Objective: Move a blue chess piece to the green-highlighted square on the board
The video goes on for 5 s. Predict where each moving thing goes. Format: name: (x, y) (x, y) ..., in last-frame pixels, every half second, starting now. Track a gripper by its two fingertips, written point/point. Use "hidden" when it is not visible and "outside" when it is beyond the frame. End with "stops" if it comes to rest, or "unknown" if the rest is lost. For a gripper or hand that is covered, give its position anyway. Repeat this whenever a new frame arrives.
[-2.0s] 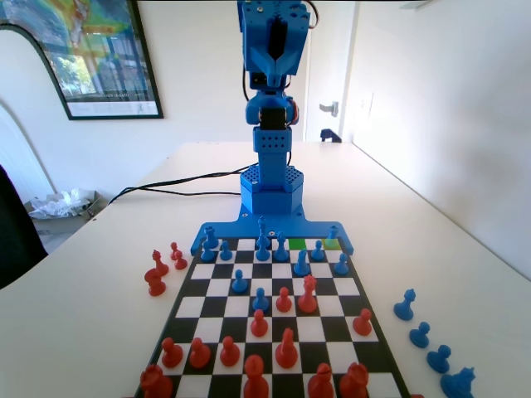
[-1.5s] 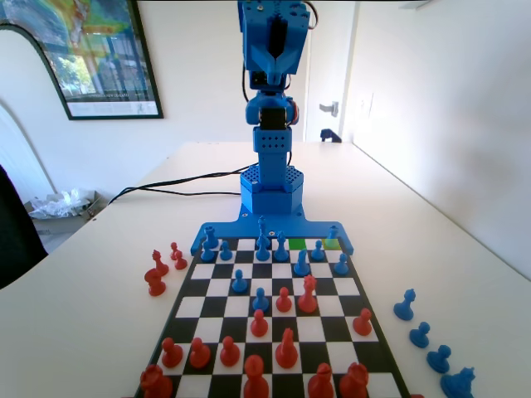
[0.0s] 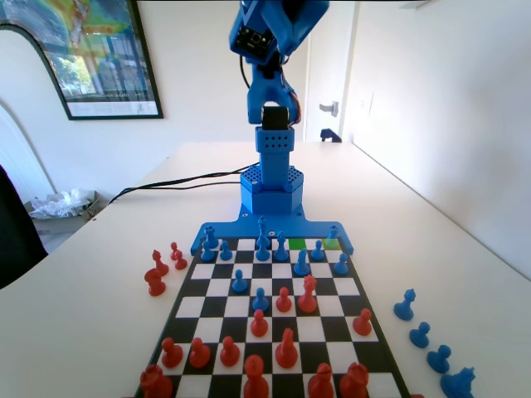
gripper: (287, 87)/(287, 87) (297, 140)/(298, 139) (311, 173)/(311, 173) (311, 204)/(311, 200) (322, 231)/(321, 223) (340, 236)/(338, 227) (334, 244)/(332, 236) (334, 251)/(332, 243) (334, 253)/(332, 245) (336, 253)/(335, 250) (327, 245)/(327, 242)

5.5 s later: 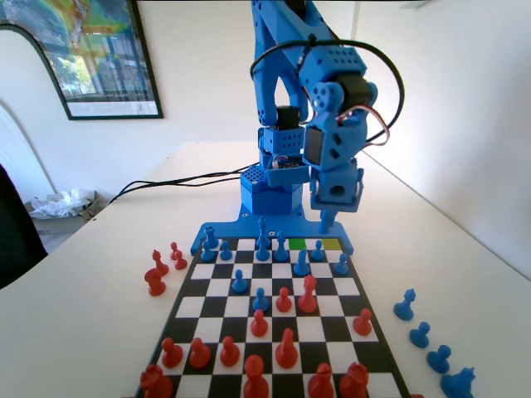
blue rook: (324, 224) (311, 227) (297, 229) (297, 235) stops
gripper: (324, 239)/(324, 236) (303, 237)/(303, 234) (296, 246)/(296, 243) (296, 250)/(296, 247) (299, 254)/(300, 251) (301, 256)/(302, 249) (307, 251)/(308, 244) (321, 243)/(322, 237) (338, 212)/(338, 211) (310, 128)/(310, 128) (276, 88)/(276, 88)

